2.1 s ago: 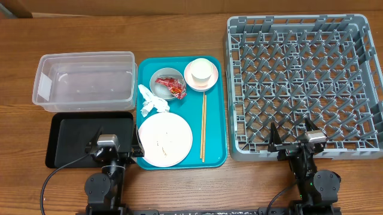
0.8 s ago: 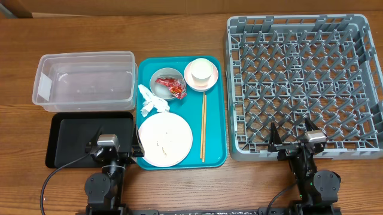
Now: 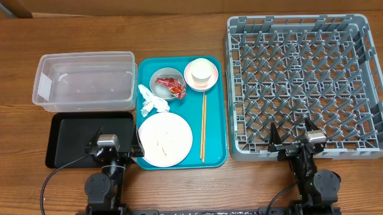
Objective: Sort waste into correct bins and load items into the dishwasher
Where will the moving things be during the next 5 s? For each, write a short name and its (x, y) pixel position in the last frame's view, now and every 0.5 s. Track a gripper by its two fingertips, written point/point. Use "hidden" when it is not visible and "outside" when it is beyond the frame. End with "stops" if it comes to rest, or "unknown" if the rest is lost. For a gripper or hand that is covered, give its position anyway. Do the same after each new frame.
robot's left gripper: (103, 127)/(134, 126) (103, 127)/(134, 126) (103, 127)/(134, 126) (103, 126)/(135, 125) (113, 125)/(144, 130) (111, 123)/(144, 121) (137, 101)/(137, 100) (153, 99)/(171, 100) (149, 108)/(172, 108) (140, 108)/(165, 106) (143, 106)/(165, 106)

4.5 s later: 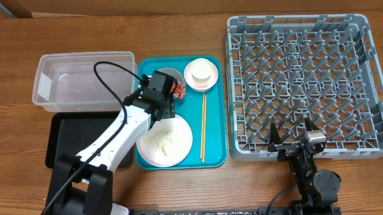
robot's left gripper: (140, 108)/(165, 106) (143, 106)/(165, 106) (144, 105)/(166, 105) (145, 104)/(167, 104) (146, 107)/(167, 107) (149, 108)/(165, 108) (154, 107)/(159, 108) (153, 94)/(153, 94) (116, 76)/(116, 76) (93, 87)/(94, 86) (85, 87)/(89, 85)

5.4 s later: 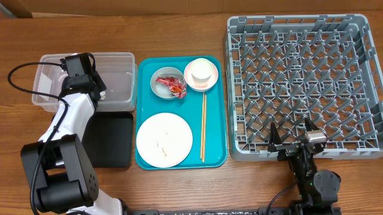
robot's left gripper: (78, 87)/(91, 81) (75, 87)/(75, 87) (94, 116)/(94, 116) (92, 105)/(94, 103) (82, 111)/(87, 108) (68, 116)/(73, 112) (59, 113)/(63, 109) (53, 107)/(59, 102) (51, 84)/(62, 76) (135, 72)/(145, 69) (171, 58)/(190, 58)

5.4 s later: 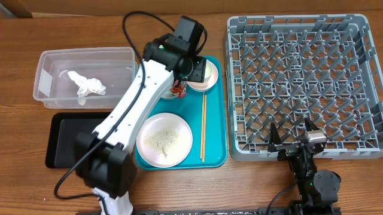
red snack wrapper: (172, 87) (172, 87) hidden (171, 90) (164, 72) (120, 65) (108, 73) (113, 76) stops
small grey bowl: (167, 83) (167, 83) (167, 83) (162, 91) stops
robot's left gripper: (180, 72)/(200, 73) (179, 88)/(197, 90) (175, 91)/(186, 93) (179, 91)/(180, 91) (171, 78)/(171, 78) (122, 65)/(122, 65) (111, 79)/(117, 77) (111, 76)/(126, 72) (170, 82)/(187, 85) (197, 125)/(209, 129) (191, 134)/(193, 135)

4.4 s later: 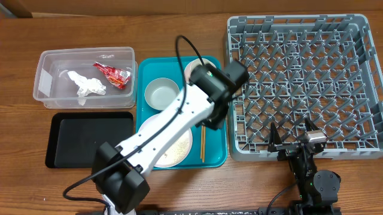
large white plate: (165, 140) (165, 140) (165, 140) (165, 140) (165, 140) (165, 140) (165, 138) (165, 140) (168, 141) (174, 139) (172, 139)
rice food scraps: (164, 143) (164, 143) (164, 143) (164, 143) (164, 143) (164, 143) (164, 142) (165, 143) (168, 145) (174, 143) (172, 142)
robot's left gripper: (196, 119)/(208, 123) (192, 133)/(195, 134) (181, 129)/(183, 129) (185, 131)/(191, 131) (189, 136)/(194, 136) (189, 137)/(193, 137) (191, 137)/(191, 137) (189, 140)/(189, 140) (194, 144)/(194, 144) (199, 142)/(199, 142) (198, 142)/(198, 142)

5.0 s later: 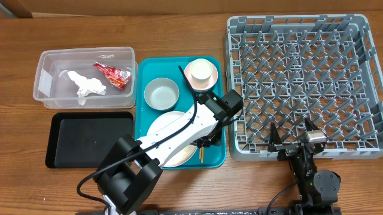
large white plate: (172, 139) (169, 131) (159, 127) (145, 126) (125, 124) (110, 123) (106, 126) (108, 126) (110, 125) (109, 124) (107, 123)
rice food scraps: (172, 142) (169, 135) (159, 131) (144, 129) (124, 127) (109, 126) (106, 130) (106, 133) (104, 135) (99, 139) (93, 142)
robot's left gripper: (198, 142)/(198, 142) (198, 135)/(198, 135) (190, 133)/(190, 133) (173, 130)/(173, 130) (157, 125)/(157, 125) (140, 120)/(140, 120) (135, 121)/(135, 121) (135, 119)/(135, 119) (134, 116)/(134, 116) (126, 112)/(126, 112) (121, 113)/(121, 113)

